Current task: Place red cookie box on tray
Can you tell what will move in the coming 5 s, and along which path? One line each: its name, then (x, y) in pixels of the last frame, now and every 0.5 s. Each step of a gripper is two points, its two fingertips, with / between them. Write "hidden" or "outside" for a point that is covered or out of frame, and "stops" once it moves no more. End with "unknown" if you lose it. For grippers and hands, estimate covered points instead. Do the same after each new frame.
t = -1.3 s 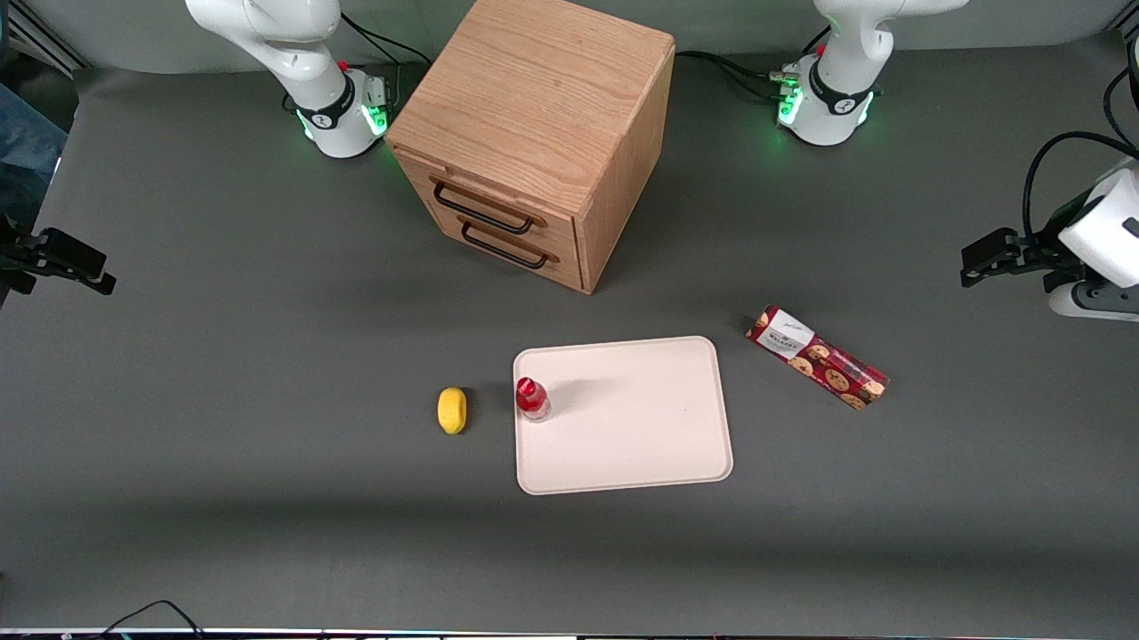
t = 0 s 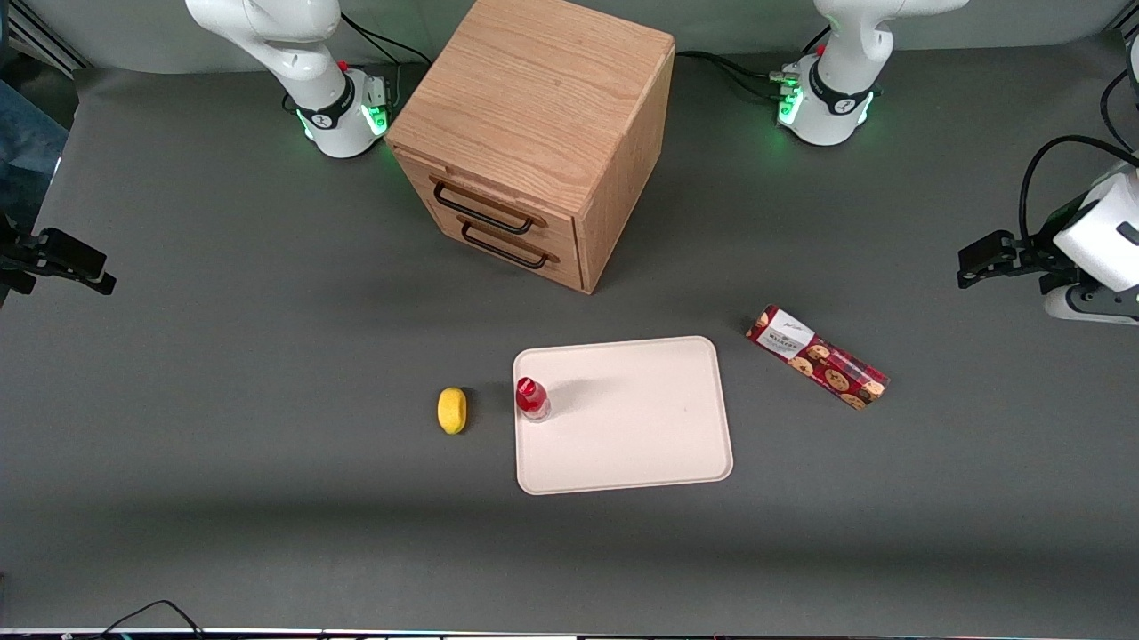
gripper: (963, 281)/(1039, 287) (959, 280)/(1035, 285) (897, 282)/(964, 267) (861, 303)/(915, 277) (841, 328)/(887, 302) (822, 343)/(864, 318) (808, 351)/(845, 326) (799, 355)/(836, 331) (797, 355)/(820, 341) (806, 352)/(811, 349) (827, 356)/(832, 355)

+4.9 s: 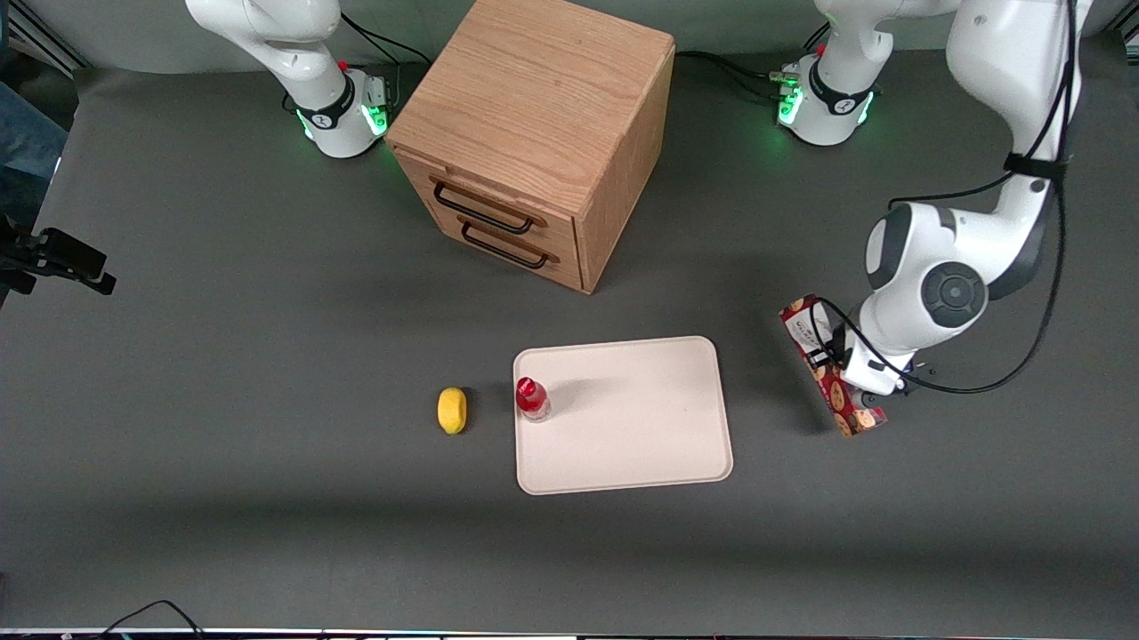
red cookie box: (833, 366) (848, 338) (836, 324) (751, 362) (711, 392) (702, 400) (696, 399) stops
gripper: (822, 357)/(826, 355) (859, 326)/(865, 325) (824, 312)/(830, 312) (741, 356)/(747, 355) (699, 384)/(704, 383) (696, 390)/(700, 389) (688, 390)/(693, 389) (674, 393)/(711, 386) (680, 393)/(729, 384) (737, 342)/(799, 333) (913, 303)/(985, 292)

